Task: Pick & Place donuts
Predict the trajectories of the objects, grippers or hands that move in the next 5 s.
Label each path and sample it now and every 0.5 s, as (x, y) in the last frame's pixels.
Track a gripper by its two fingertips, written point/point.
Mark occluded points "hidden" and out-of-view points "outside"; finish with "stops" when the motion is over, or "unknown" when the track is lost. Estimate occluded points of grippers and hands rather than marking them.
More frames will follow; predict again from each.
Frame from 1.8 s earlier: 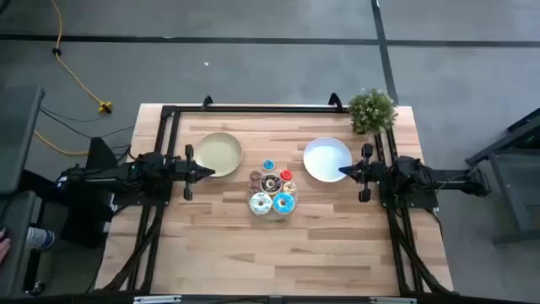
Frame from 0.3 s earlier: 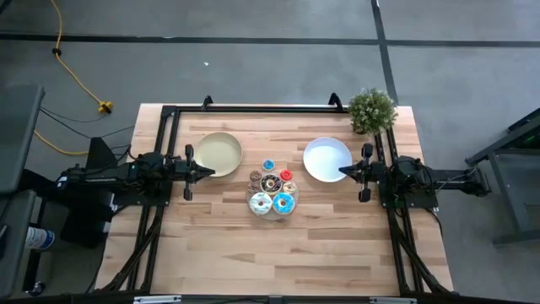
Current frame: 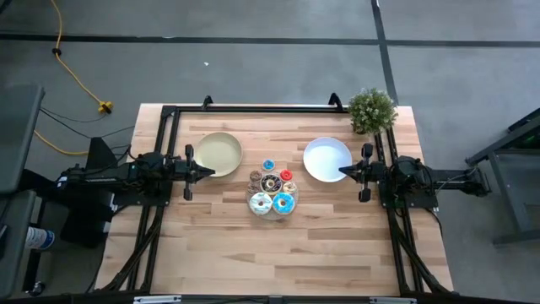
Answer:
robot's left gripper: (215, 172)/(215, 172) (215, 172)/(215, 172) (215, 175)/(215, 175) (215, 174)/(215, 174) (214, 163)/(214, 163) (230, 148)/(232, 159) (257, 138)/(261, 150) (268, 150)/(268, 162) (268, 156)/(262, 166) (268, 155)/(263, 165) (271, 152)/(271, 163)

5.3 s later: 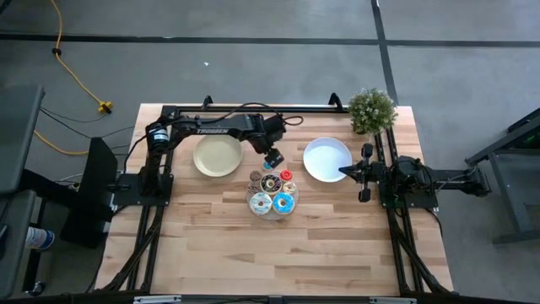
small blue donut: (268, 165) (268, 165) (268, 165) (268, 165) (268, 165) (267, 165) (269, 163) (264, 156) (243, 146) (224, 146) (218, 146)
robot's left gripper: (268, 150)/(275, 158) (267, 154)/(276, 160) (263, 155)/(278, 165) (261, 158)/(276, 168) (263, 159)/(276, 169) (265, 162)/(274, 169) (269, 163)/(277, 168) (261, 151)/(269, 157) (237, 140)/(245, 145) (216, 145)/(225, 148) (209, 143)/(218, 145)

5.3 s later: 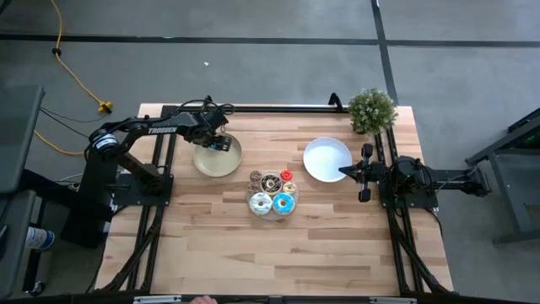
robot's left gripper: (208, 141)/(220, 144) (213, 134)/(228, 140) (245, 136)/(245, 153) (260, 160)/(249, 174) (260, 166)/(247, 178) (262, 169)/(249, 181) (262, 168)/(249, 180) (262, 169)/(249, 181) (263, 169)/(251, 181) (263, 171)/(253, 182) (261, 173)/(254, 180)

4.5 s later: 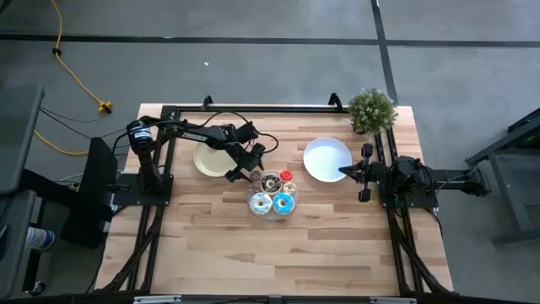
small chocolate sprinkled donut: (256, 176) (256, 175) (257, 161) hidden hidden hidden hidden hidden hidden hidden hidden
robot's left gripper: (263, 171)/(253, 182) (261, 173)/(254, 180) (261, 157)/(257, 166) (239, 144)/(241, 152) (222, 140)/(228, 146) (217, 137)/(225, 142) (222, 140)/(229, 145) (221, 140)/(228, 144) (222, 140)/(230, 145) (223, 141)/(233, 147) (225, 138)/(236, 146)

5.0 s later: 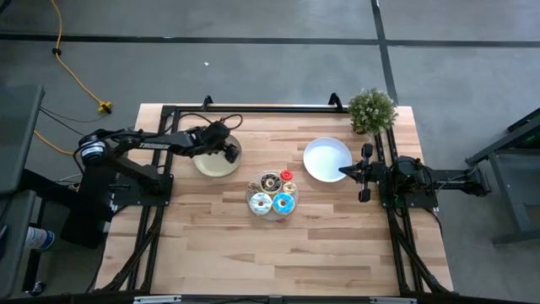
robot's left gripper: (225, 138)/(236, 146) (240, 150)/(240, 165) (244, 161)/(238, 177) (247, 171)/(239, 185) (252, 177)/(243, 190) (254, 179)/(245, 193) (255, 180)/(246, 194) stops

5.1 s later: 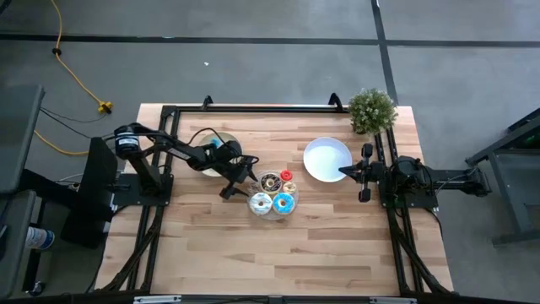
small brown striped donut: (254, 187) (255, 187) (256, 187) (249, 183) (240, 177) (230, 174) hidden (206, 154) stops
robot's left gripper: (258, 182)/(250, 196) (260, 182)/(252, 195) (258, 184)/(254, 193) (254, 179)/(250, 189) (243, 172)/(241, 182) (227, 171)/(229, 179) (204, 161)/(211, 165) (202, 149)/(210, 154) stops

